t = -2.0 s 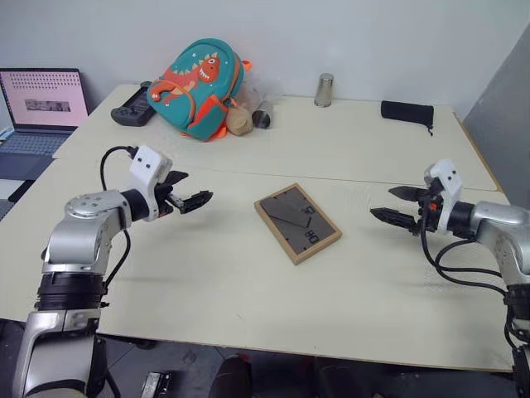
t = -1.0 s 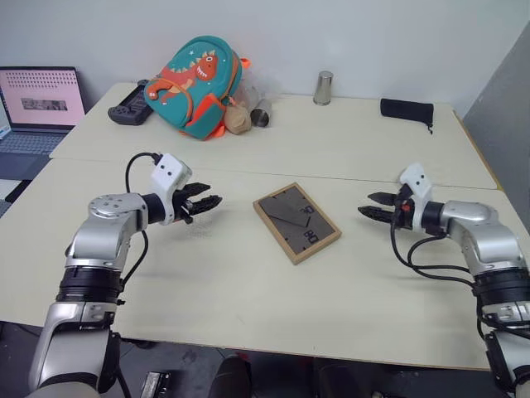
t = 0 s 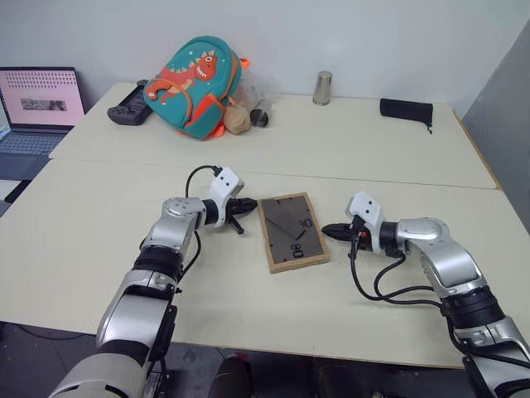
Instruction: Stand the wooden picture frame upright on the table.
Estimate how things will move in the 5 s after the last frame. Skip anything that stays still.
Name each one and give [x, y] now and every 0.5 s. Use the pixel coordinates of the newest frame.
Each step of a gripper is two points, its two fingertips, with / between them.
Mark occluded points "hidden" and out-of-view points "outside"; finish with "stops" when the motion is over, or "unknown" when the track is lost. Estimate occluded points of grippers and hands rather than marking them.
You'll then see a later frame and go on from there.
wooden picture frame: [293, 231] [291, 233] [290, 235] [289, 235] [291, 241] [293, 247] [293, 247] [293, 247] [287, 245] [274, 240] [275, 234]
left gripper: [256, 202]/[258, 204] [260, 200]/[261, 201] [264, 204]/[266, 205] [260, 228]/[262, 229] [260, 246]/[262, 248] [249, 255]/[251, 255] [243, 245]/[246, 245] [255, 256]/[258, 256] [262, 260]/[271, 252] [269, 258]/[277, 251] [270, 255]/[277, 248]
right gripper: [322, 229]/[321, 231] [320, 235]/[319, 236] [320, 242]/[320, 243] [320, 240]/[319, 241] [321, 244]/[320, 245] [327, 247]/[326, 249] [335, 244]/[334, 245] [333, 246]/[332, 248] [315, 243]/[315, 245] [305, 242]/[304, 243] [306, 234]/[304, 238]

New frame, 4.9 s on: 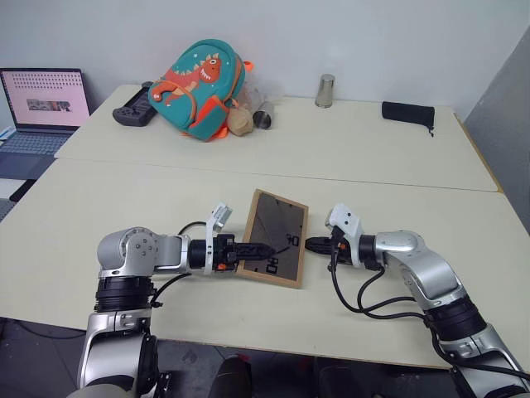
wooden picture frame: [274, 238] [278, 219] [282, 205] [281, 204] [283, 207] [280, 213] [283, 220] [287, 219] [288, 215] [301, 182] [305, 179]
left gripper: [269, 258]/[276, 251] [273, 241]/[280, 234] [278, 230]/[285, 223] [276, 230]/[283, 222] [276, 229]/[282, 222] [273, 231]/[280, 224] [276, 236]/[283, 229] [280, 236]/[287, 229] [273, 233]/[282, 227] [241, 218]/[260, 225] [224, 209]/[249, 223]
right gripper: [306, 242]/[305, 244] [308, 201]/[300, 214] [301, 170]/[287, 192] [294, 184]/[279, 206] [311, 191]/[296, 214] [353, 193]/[338, 224] [326, 193]/[317, 226] [307, 199]/[310, 222] [305, 202]/[309, 217] [315, 191]/[308, 202] [315, 196]/[305, 202]

